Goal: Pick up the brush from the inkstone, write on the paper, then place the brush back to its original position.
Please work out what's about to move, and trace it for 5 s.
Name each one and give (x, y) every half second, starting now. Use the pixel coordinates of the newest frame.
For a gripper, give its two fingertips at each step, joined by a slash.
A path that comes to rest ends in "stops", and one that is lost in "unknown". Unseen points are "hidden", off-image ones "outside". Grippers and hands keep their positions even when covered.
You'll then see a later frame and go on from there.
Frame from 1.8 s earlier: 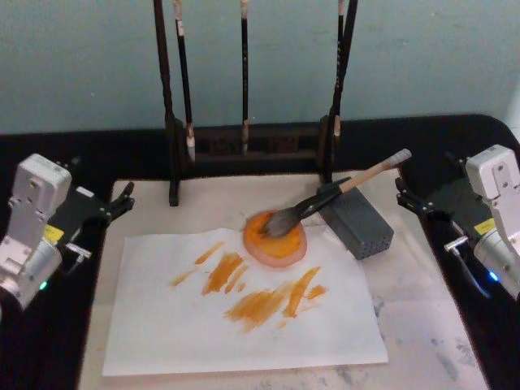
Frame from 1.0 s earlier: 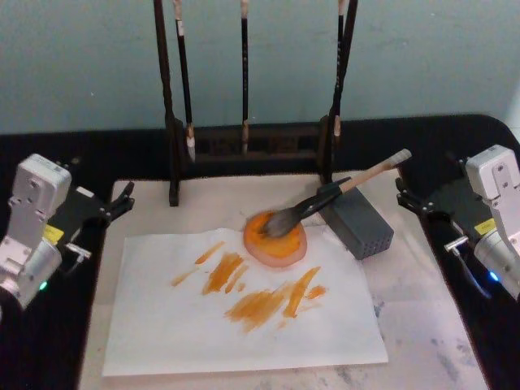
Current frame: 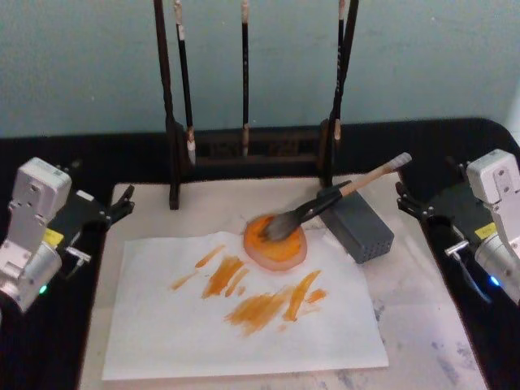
robot's right gripper: (398, 181)/(446, 154) (391, 180)/(436, 166) (385, 176)/(416, 188) (383, 162)/(403, 187) (370, 152)/(388, 179) (360, 143)/(379, 170) (359, 144)/(377, 170) (357, 144)/(376, 170) (359, 147)/(374, 167) (364, 154)/(370, 162) (366, 156)/(369, 161)

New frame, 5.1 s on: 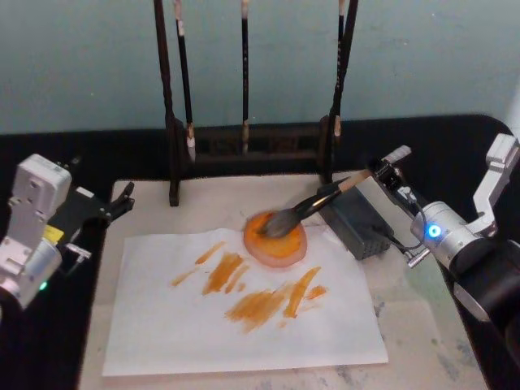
large calligraphy brush with wooden handle: (327, 195) (327, 182) (327, 173) (328, 173) (330, 184) (332, 194) (336, 217) (336, 236) (334, 246) (335, 251) (332, 255)
robot's right gripper: (366, 156)/(369, 161) (364, 140)/(367, 144) (357, 115)/(362, 118) (345, 114)/(352, 114) (336, 110)/(344, 107) (332, 133)/(340, 128) (331, 166)/(338, 159) (329, 184)/(336, 177) (325, 197)/(331, 190) (325, 202)/(331, 195) (322, 208)/(328, 201)

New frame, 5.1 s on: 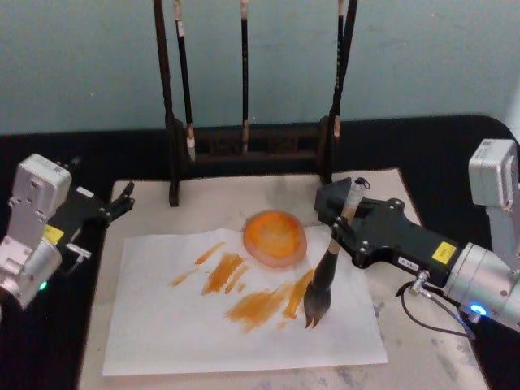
large calligraphy brush with wooden handle: (331, 256) (330, 253) (332, 244) (335, 233) (338, 220) (340, 208) (341, 194) (338, 170) (330, 163) (331, 165) (331, 174)
robot's right gripper: (321, 208)/(327, 201) (318, 203)/(324, 196) (321, 191)/(328, 185) (325, 180)/(332, 174) (326, 173)/(333, 167) (328, 165)/(335, 159) (341, 137)/(348, 131) (353, 109)/(360, 107) (357, 108)/(362, 110) (365, 118)/(370, 122) (366, 128)/(370, 132)

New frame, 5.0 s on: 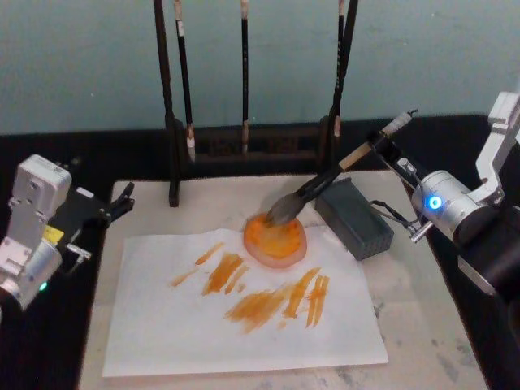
large calligraphy brush with wooden handle: (331, 174) (328, 180) (325, 186) (325, 192) (324, 198) stops
robot's right gripper: (366, 128)/(370, 132) (364, 135)/(368, 139) (359, 139)/(363, 144) (358, 150)/(362, 155) (358, 156)/(361, 161) (362, 154)/(366, 160) (362, 157)/(366, 162) (364, 158)/(368, 163) (364, 157)/(368, 164) (358, 149)/(371, 169) (355, 144)/(375, 175)

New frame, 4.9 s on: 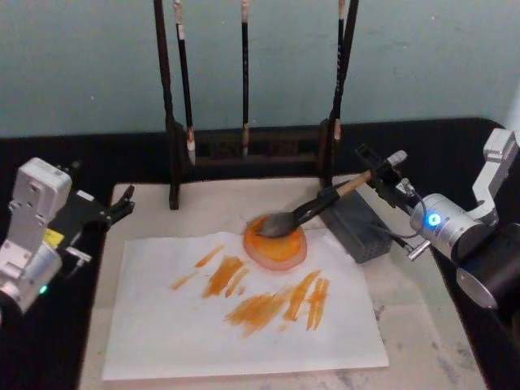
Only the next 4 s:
robot's right gripper: (356, 144)/(374, 174) (360, 146)/(380, 175) (374, 165)/(396, 193) (373, 172)/(415, 179) (366, 177)/(416, 172) (358, 189)/(408, 179) stops

